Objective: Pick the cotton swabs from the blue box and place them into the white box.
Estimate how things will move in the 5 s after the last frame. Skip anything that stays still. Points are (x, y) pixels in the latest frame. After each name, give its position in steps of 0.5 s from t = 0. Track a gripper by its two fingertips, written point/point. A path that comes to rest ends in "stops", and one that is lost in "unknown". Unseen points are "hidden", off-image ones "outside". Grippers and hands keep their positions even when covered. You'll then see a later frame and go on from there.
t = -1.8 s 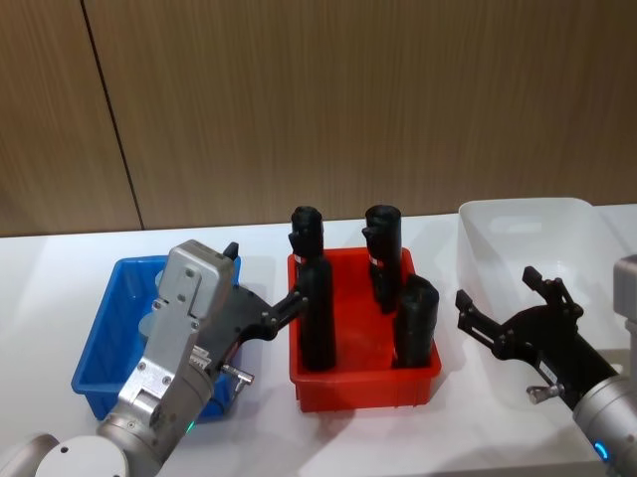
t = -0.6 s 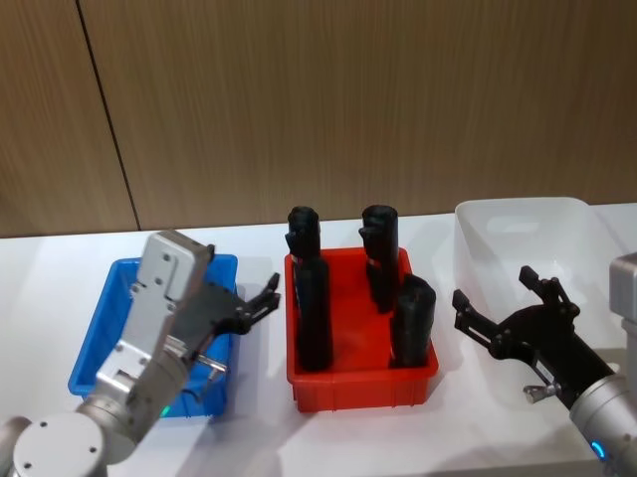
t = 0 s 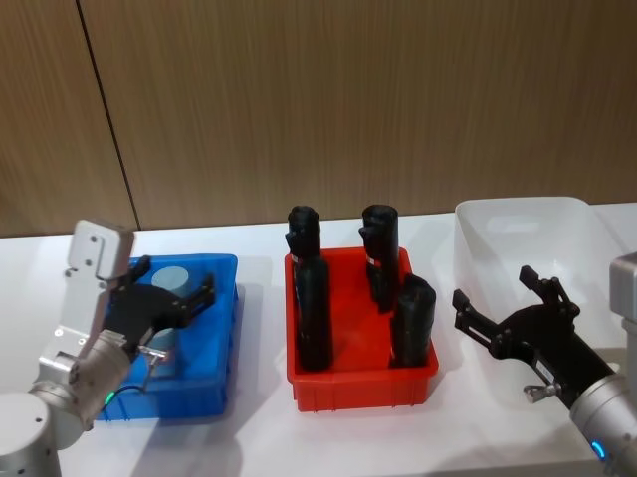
cotton swab jar with blue lid: (160, 344) (160, 344) (160, 344) (160, 344) (160, 344) (160, 344) (163, 332) (178, 298) (204, 273) (241, 269) (280, 292)
robot's left gripper: (147, 267)/(206, 284) (108, 291)/(168, 298) (101, 314)/(160, 317) (116, 320)/(173, 326) (122, 326)/(178, 333) (130, 332)/(179, 339) (139, 323)/(175, 329) (154, 283)/(190, 294) (185, 252)/(219, 270) (225, 247)/(255, 270) (271, 264)/(295, 293)

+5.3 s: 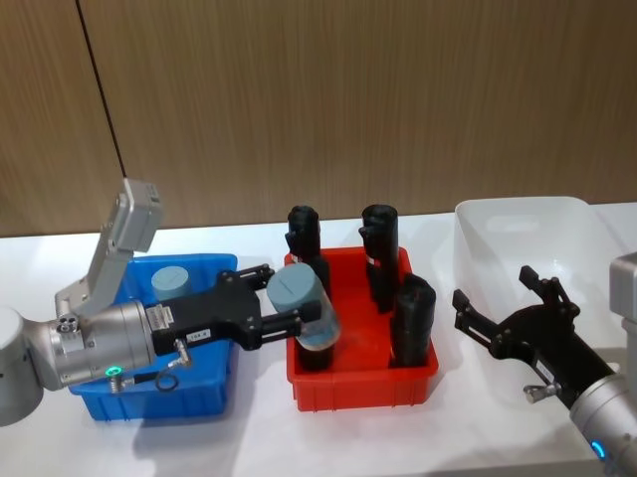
cotton swab jar with blue lid: (304, 306) (317, 313) (321, 315) (318, 316) (318, 316) (318, 316) (320, 316) (322, 315) (321, 314) stops
robot's left gripper: (294, 279)/(314, 309) (307, 286)/(325, 317) (311, 287)/(328, 318) stops
robot's right gripper: (458, 294)/(522, 270) (457, 294)/(522, 270) (448, 298)/(511, 270) (421, 313)/(476, 274) (381, 334)/(427, 285) (335, 354)/(372, 298) (315, 361)/(350, 305) (314, 353)/(350, 298) (311, 354)/(346, 299) (309, 350)/(335, 308) (309, 344)/(331, 308)

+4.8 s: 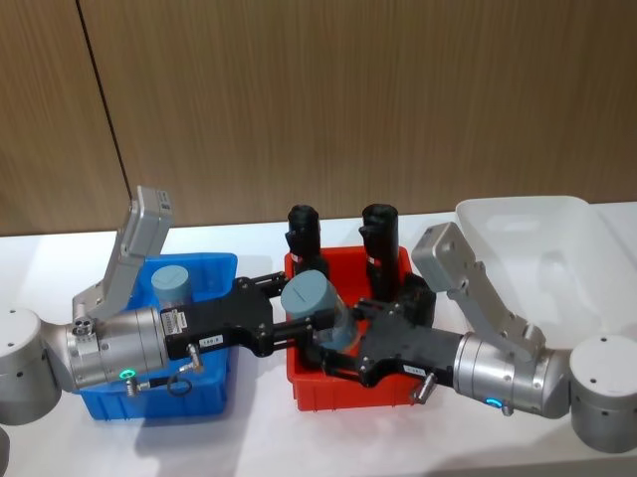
cotton swab jar with blue lid: (318, 313) (320, 308) (342, 296) (403, 263) (464, 230) (513, 226) (538, 253) (539, 288) (556, 274) stops
robot's left gripper: (311, 288)/(329, 319) (307, 283)/(332, 327) (306, 281)/(332, 328) (306, 281)/(332, 328) (306, 281)/(332, 328) (306, 281)/(332, 328) (306, 281)/(332, 328) (306, 281)/(332, 328) (304, 281)/(335, 327) (297, 278)/(336, 321) (287, 274)/(333, 315)
robot's right gripper: (309, 346)/(332, 309) (308, 343)/(330, 308) (324, 336)/(347, 301) (370, 307)/(396, 276) (442, 261)/(472, 234) (501, 242)/(534, 222) (528, 254)/(562, 238) (529, 259)/(580, 236) (514, 267)/(566, 243) (486, 280)/(541, 255) (465, 290)/(525, 266)

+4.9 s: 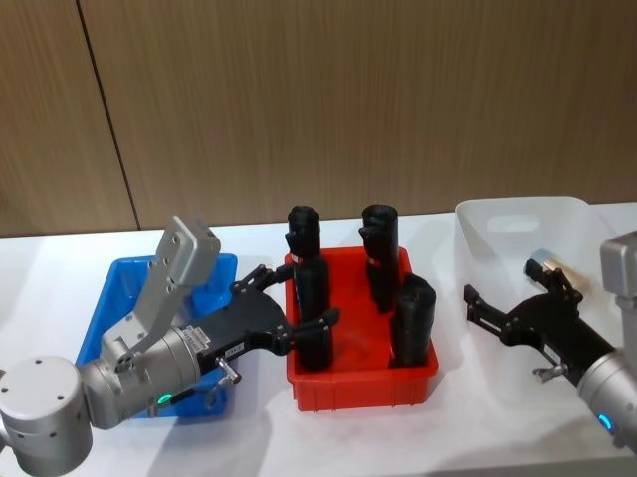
black garbage bag roll: (413, 324) (413, 324) (413, 324) (413, 324) (413, 324) (413, 324) (413, 324) (413, 324) (413, 324) (415, 314) (417, 297)
robot's left gripper: (289, 275)/(334, 316) (276, 268)/(327, 307) (258, 261)/(315, 297) (237, 255)/(300, 286) (230, 253)/(295, 283) stops
robot's right gripper: (469, 288)/(527, 264) (457, 293)/(521, 270) (457, 293)/(521, 270) (458, 293)/(522, 270) (458, 294)/(522, 270) (447, 300)/(509, 275) (426, 307)/(481, 281) (403, 311)/(453, 283) (390, 314)/(437, 288) (394, 307)/(421, 292) (395, 287)/(420, 274)

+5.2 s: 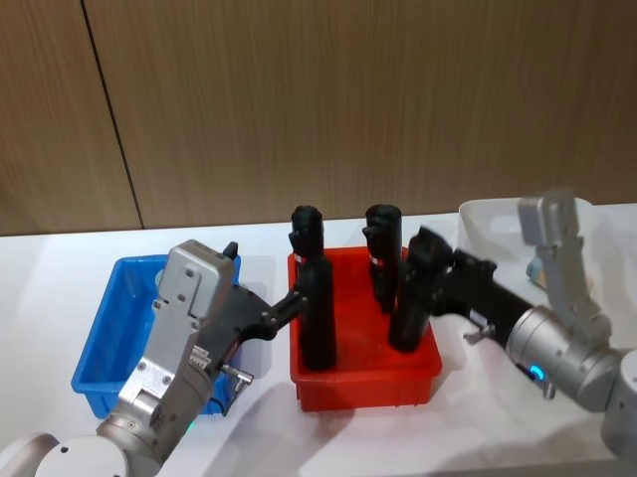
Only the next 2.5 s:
black garbage bag roll: (418, 290) (459, 264) (500, 238) (541, 213) (524, 245) (507, 276)
robot's right gripper: (399, 264)/(424, 251) (438, 186)/(467, 173) (496, 159)/(527, 147) (526, 183)/(556, 172) (530, 211)/(572, 196) (525, 217)/(583, 197)

